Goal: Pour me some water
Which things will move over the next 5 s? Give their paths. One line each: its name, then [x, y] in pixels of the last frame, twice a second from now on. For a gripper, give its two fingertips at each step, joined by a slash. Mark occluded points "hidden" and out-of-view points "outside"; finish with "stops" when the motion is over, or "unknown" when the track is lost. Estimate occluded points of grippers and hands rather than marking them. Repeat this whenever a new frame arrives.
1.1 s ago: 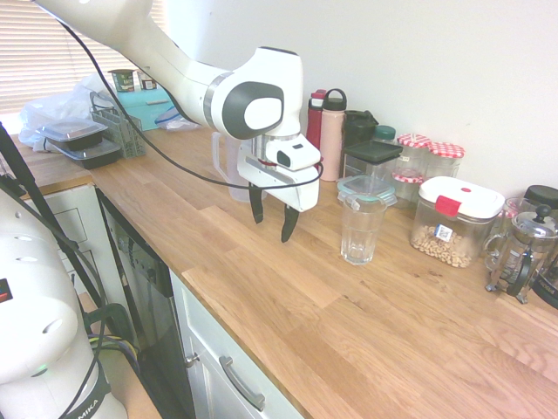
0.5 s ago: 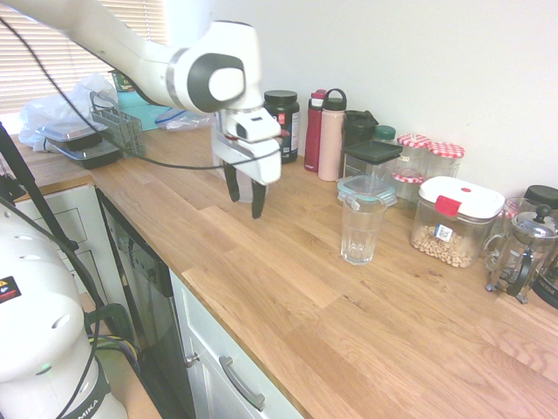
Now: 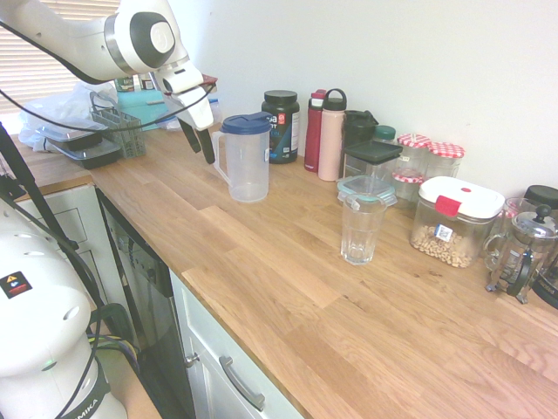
clear pitcher with blue lid: [245, 157] [245, 157] [246, 157] [247, 157] [248, 157] [252, 164] [262, 187] [284, 209] [317, 250] [381, 218] [385, 212]
gripper: [212, 160]/[199, 150] [230, 151]/[217, 144] [235, 158]/[223, 151] [232, 157]/[226, 153] [230, 157]/[228, 156] [224, 155]/[221, 153] [246, 173]/[241, 172] [268, 189]/[261, 187] [305, 241]/[296, 239] [380, 184]/[371, 184] [403, 168]/[394, 168]

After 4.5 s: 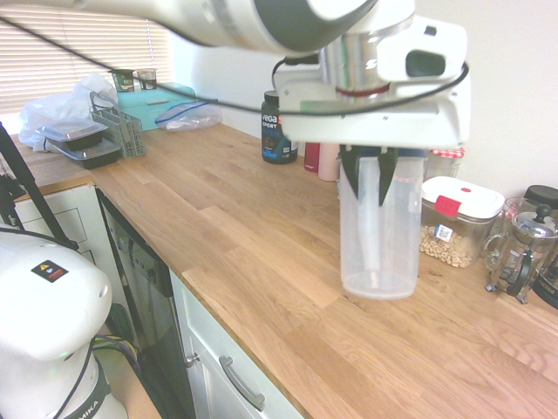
clear pitcher with blue lid: [381, 218] [385, 212] [389, 206] [375, 213] [380, 214] [386, 219] [391, 225] [397, 227] [338, 212] [266, 185] [243, 167]
gripper: [376, 191]/[366, 190] [404, 165]/[395, 166] [389, 160]/[381, 161] [391, 165]/[382, 167] [391, 160]/[382, 162] [409, 186]/[399, 186] [392, 210]/[384, 208] [385, 214]/[378, 211] [320, 204]/[315, 201] [239, 168]/[236, 167] [233, 147]/[230, 146]

